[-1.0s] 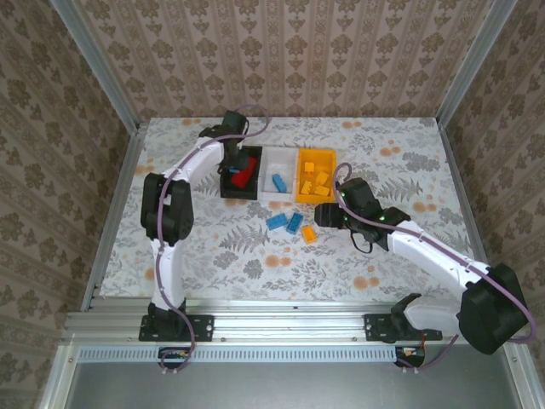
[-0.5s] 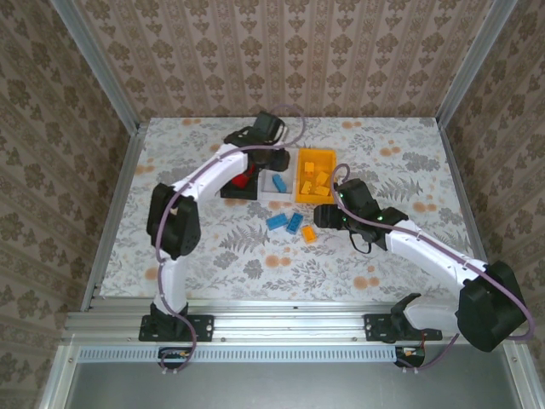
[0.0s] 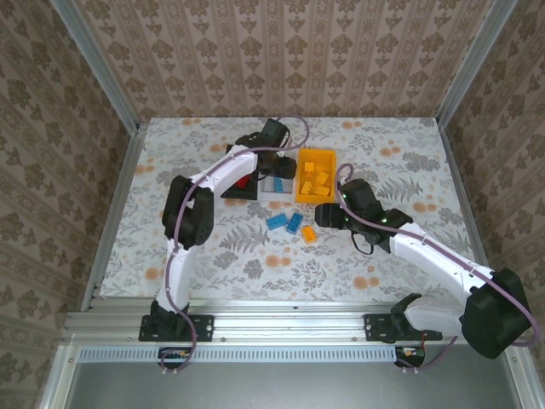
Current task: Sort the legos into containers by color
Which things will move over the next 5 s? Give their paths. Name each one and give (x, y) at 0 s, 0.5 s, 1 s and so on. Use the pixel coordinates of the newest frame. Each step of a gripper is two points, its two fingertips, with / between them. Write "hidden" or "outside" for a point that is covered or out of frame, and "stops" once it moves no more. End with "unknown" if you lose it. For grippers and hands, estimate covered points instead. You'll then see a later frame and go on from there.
yellow-orange lego brick: (308, 233) hidden hidden hidden hidden hidden (310, 179) stops
robot's left gripper: (276, 171)/(290, 173) (248, 166)/(277, 170) (237, 219)/(263, 219) (243, 214)/(268, 216) (245, 215)/(272, 220) (262, 211)/(279, 223) (265, 218)/(279, 231) (272, 222)/(278, 228) (270, 176)/(277, 181) (268, 168)/(277, 172) (267, 170)/(282, 176)
robot's right gripper: (319, 213)/(339, 213) (302, 242)/(323, 236) (310, 236)/(316, 234) (310, 179)/(317, 178) (307, 183)/(321, 181) (312, 176)/(328, 175) (321, 190)/(339, 189) (321, 197)/(338, 196) (321, 205)/(338, 204) stops

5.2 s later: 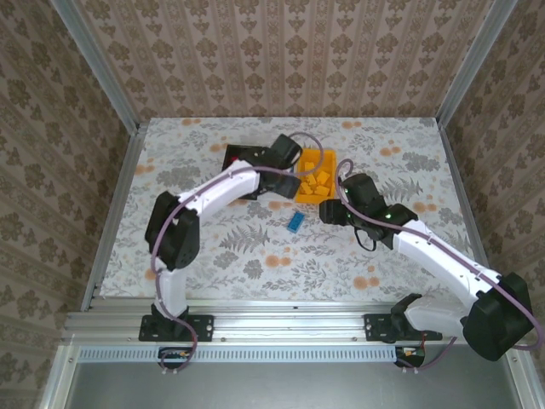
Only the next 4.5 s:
blue lego brick: (295, 222) (295, 222) hidden hidden (281, 173) stops
robot's left gripper: (271, 180)/(290, 189) (285, 219)/(299, 227) (292, 215)/(300, 219) (265, 167)/(274, 168) (271, 169)/(283, 170) (246, 160)/(276, 168) (192, 191)/(226, 190) (139, 212)/(171, 200) (152, 205)/(182, 200) (159, 194)/(189, 192)
robot's right gripper: (324, 209)/(341, 208) (332, 214)/(351, 214) (333, 214)/(352, 214) (333, 213)/(352, 213) (332, 213)/(351, 213) (327, 209)/(355, 208) (336, 191)/(365, 195) (342, 186)/(374, 187) (359, 187)/(392, 188) (363, 194)/(393, 193)

